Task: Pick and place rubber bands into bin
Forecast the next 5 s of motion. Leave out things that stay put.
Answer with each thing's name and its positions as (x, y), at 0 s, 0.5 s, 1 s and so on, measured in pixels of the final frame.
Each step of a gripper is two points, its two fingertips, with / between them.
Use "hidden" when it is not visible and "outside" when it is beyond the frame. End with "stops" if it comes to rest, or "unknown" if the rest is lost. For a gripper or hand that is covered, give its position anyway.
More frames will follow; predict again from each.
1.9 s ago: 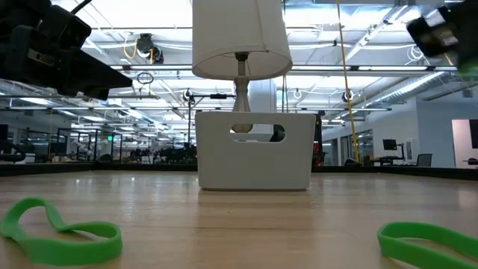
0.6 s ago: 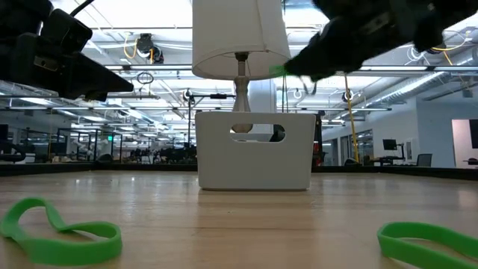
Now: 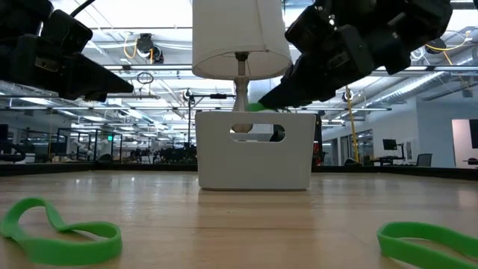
green rubber band: (61, 235) (61, 235) (61, 235) (61, 235) (61, 235) (61, 235) (63, 212) (68, 174) (72, 135) (118, 110) (174, 87)
robot's left gripper: (133, 87)/(131, 86) (133, 87)/(131, 86) (131, 94)/(129, 94) (117, 101)/(116, 101) (130, 70)/(129, 69) (58, 137)/outside (102, 200)/outside (43, 225)/outside (70, 121)/(69, 121) (125, 67)/(124, 67) (172, 70)/(172, 70)
robot's right gripper: (261, 102)/(261, 102) (258, 93)/(254, 100) (294, 40)/(294, 41) (335, 48)/(335, 48) (341, 47)/(341, 47) (342, 38)/(341, 38) stops

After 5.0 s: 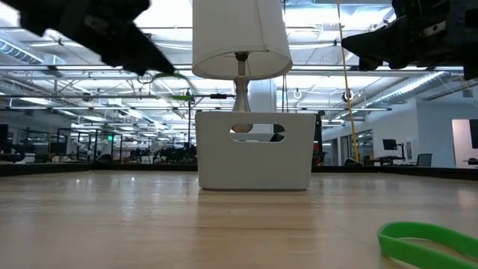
green rubber band: (435, 247) (435, 247) (435, 247) (435, 247) (435, 247) (435, 247) (435, 247) (435, 247) (435, 247) (435, 246) (408, 227)
robot's left gripper: (172, 70)/(172, 70) (225, 112)/(225, 112) (238, 104)/(235, 102) (206, 62)/(206, 62) (142, 60)/(142, 60) (127, 59)/(127, 59) (127, 59)/(127, 59) (128, 58)/(126, 57) (128, 58)/(126, 57) (128, 59)/(126, 58) (127, 66)/(125, 65)
robot's right gripper: (341, 41)/(341, 42) (342, 47)/(342, 47) (342, 49)/(342, 49) (342, 54)/(342, 54) (342, 54)/(342, 54) (339, 56)/(339, 56) (345, 35)/(345, 35) (340, 16)/(340, 16) (446, 66)/(376, 80) (435, 229)/(349, 203) outside/(392, 267)

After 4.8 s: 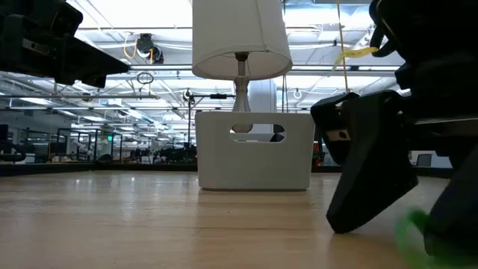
green rubber band: (435, 246) (369, 198) (303, 150) (251, 111) hidden hidden hidden hidden hidden hidden hidden
robot's left gripper: (127, 66)/(125, 65) (127, 66)/(125, 65) (127, 66)/(125, 66) (127, 68)/(125, 67) (127, 67)/(125, 67) (128, 69)/(127, 68) (129, 69)/(128, 69) (117, 56)/(117, 56) (116, 56)/(116, 56) (119, 47)/(119, 47) (116, 50)/(116, 50)
robot's right gripper: outside/(359, 250) (395, 197)/(394, 197) outside (236, 110)/(236, 110) (256, 123)/(254, 124) (260, 100)/(255, 101) (274, 66)/(273, 67) (334, 34)/(333, 34) (348, 55)/(348, 55) (359, 43)/(359, 43) (362, 45)/(362, 45)

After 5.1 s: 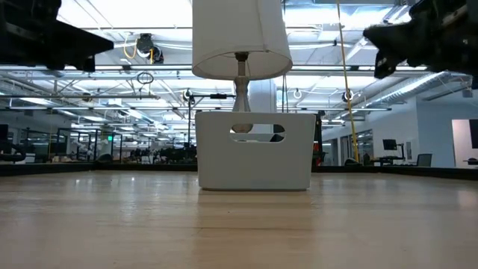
robot's left gripper: (112, 46)/(112, 46) (111, 62)/(111, 62) (114, 71)/(114, 71) (107, 64)/(107, 64) stops
robot's right gripper: (365, 43)/(365, 43) (361, 55)/(361, 55) (361, 57)/(361, 57) (371, 42)/(371, 42) (377, 41)/(377, 41) stops

